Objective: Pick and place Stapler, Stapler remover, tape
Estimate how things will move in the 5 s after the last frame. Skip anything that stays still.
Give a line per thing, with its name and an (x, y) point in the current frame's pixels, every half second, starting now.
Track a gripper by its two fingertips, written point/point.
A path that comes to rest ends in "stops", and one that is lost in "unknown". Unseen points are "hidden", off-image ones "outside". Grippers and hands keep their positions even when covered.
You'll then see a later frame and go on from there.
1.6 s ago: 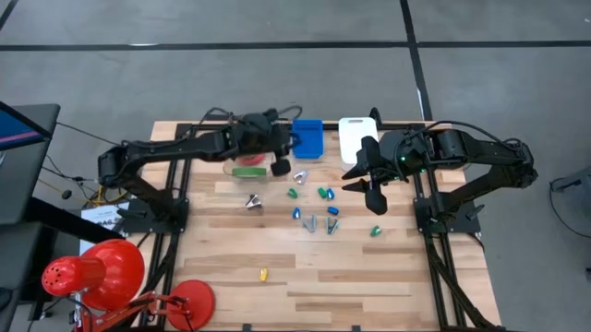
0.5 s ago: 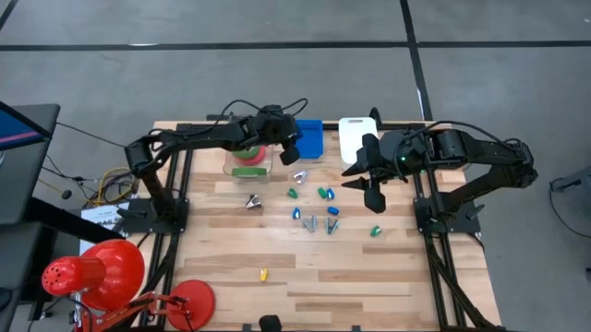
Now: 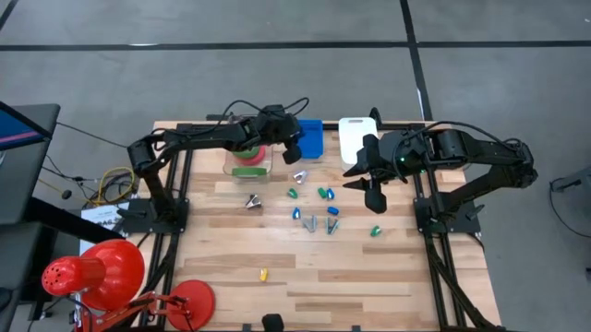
robot's left gripper: (303, 130)/(305, 135) (302, 129)/(306, 138) (304, 133)/(309, 147) (307, 156)/(309, 174) (306, 184)/(305, 203) (302, 208)/(299, 226) (288, 207)/(286, 224) (282, 198)/(281, 216) (275, 191)/(273, 209) stops
robot's right gripper: (344, 186)/(344, 177) (345, 186)/(345, 177) (345, 186)/(345, 177) (345, 186)/(345, 177) (351, 189)/(351, 180) (361, 195)/(361, 186) (364, 195)/(362, 187) (362, 206)/(357, 191) (351, 214)/(344, 200) (354, 220)/(344, 209) (349, 221)/(339, 210)

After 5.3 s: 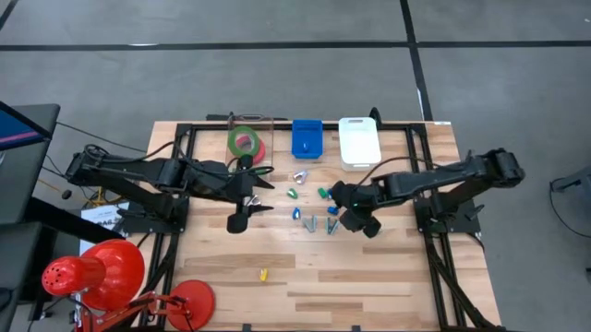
teal staple remover: (331, 226) (331, 226) (331, 226) (331, 226) (331, 226) (331, 226) (331, 226) (330, 223) (331, 210) (339, 180) (354, 143)
robot's right gripper: (343, 223)/(333, 213) (339, 225)/(331, 217) (343, 229)/(336, 223) (339, 231)/(334, 226) (338, 228)/(333, 223) (339, 228)/(336, 225) (337, 227)/(337, 226) (336, 224)/(336, 224) (335, 214)/(335, 214) (340, 181)/(340, 181) (357, 146)/(357, 146)

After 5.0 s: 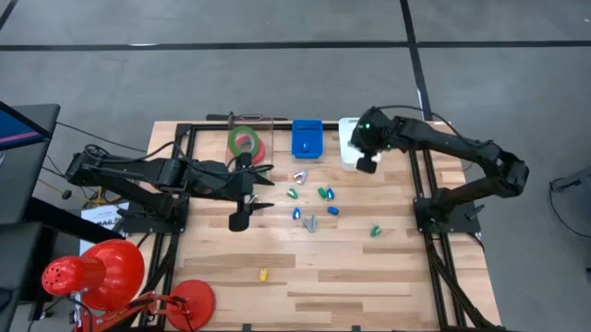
teal staple remover: (354, 143) (360, 135) (360, 141) hidden hidden (360, 153) hidden hidden hidden hidden (360, 153)
robot's left gripper: (275, 186)/(274, 205) (275, 186)/(274, 205) (275, 186)/(275, 204) (276, 185)/(275, 204) (276, 185)/(275, 204) (276, 185)/(275, 203) (276, 178)/(277, 196) (276, 162)/(279, 180) (276, 158)/(280, 174) stops
robot's right gripper: (357, 146)/(357, 146) (365, 138)/(365, 138) (364, 145)/(364, 145) (361, 150)/(361, 150) (360, 149)/(360, 147) (356, 147)/(360, 136) (345, 163)/(345, 149) (345, 189)/(342, 175) (342, 207)/(340, 193) (331, 218)/(332, 205) (332, 219)/(334, 208)

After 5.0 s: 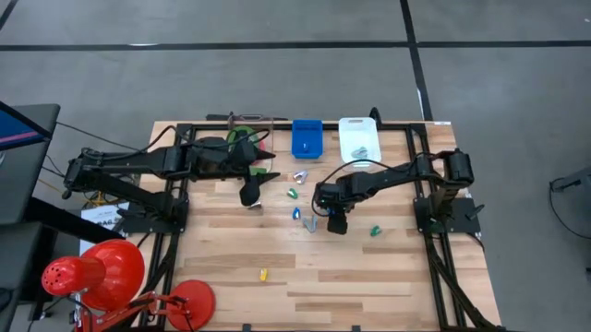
blue mini stapler: (332, 210) (332, 210) hidden hidden hidden (319, 142) hidden hidden hidden hidden hidden
robot's right gripper: (332, 219)/(334, 208) (333, 216)/(333, 211) (333, 215)/(334, 212) (333, 203)/(334, 200) (327, 172)/(328, 169) (312, 136)/(314, 133) (312, 127)/(314, 125) (310, 141)/(311, 139) (307, 146)/(314, 136) (317, 157)/(319, 143) (335, 173)/(335, 158)

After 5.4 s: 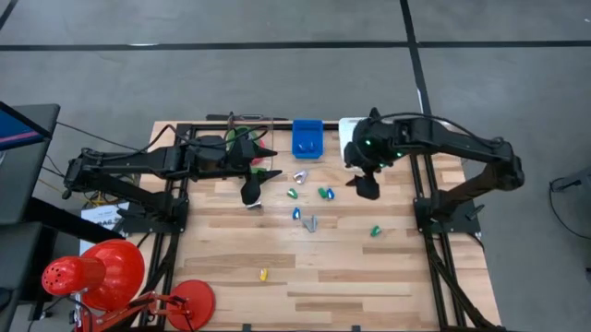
robot's right gripper: (346, 185)/(346, 168) (350, 199)/(350, 181) (366, 215)/(365, 198) (378, 226)/(376, 210) (380, 231)/(376, 215) (373, 232)/(371, 216) (371, 231)/(373, 216) (371, 230)/(380, 218) (368, 234)/(377, 223) stops

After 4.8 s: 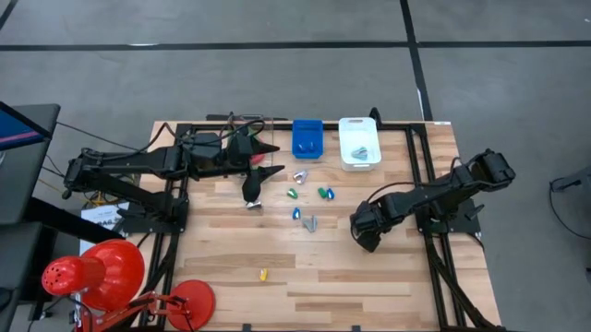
green mini stapler: hidden hidden hidden hidden hidden hidden hidden (330, 168) (329, 141) (327, 124) (318, 123)
robot's right gripper: (371, 237)/(380, 225) (371, 237)/(379, 225) (372, 237)/(378, 228) (372, 237)/(378, 228) (365, 236)/(371, 227) (350, 226)/(355, 217) (336, 205)/(340, 197) (326, 173)/(331, 165) (324, 145)/(329, 138) (323, 125)/(328, 118) (312, 127)/(317, 120)

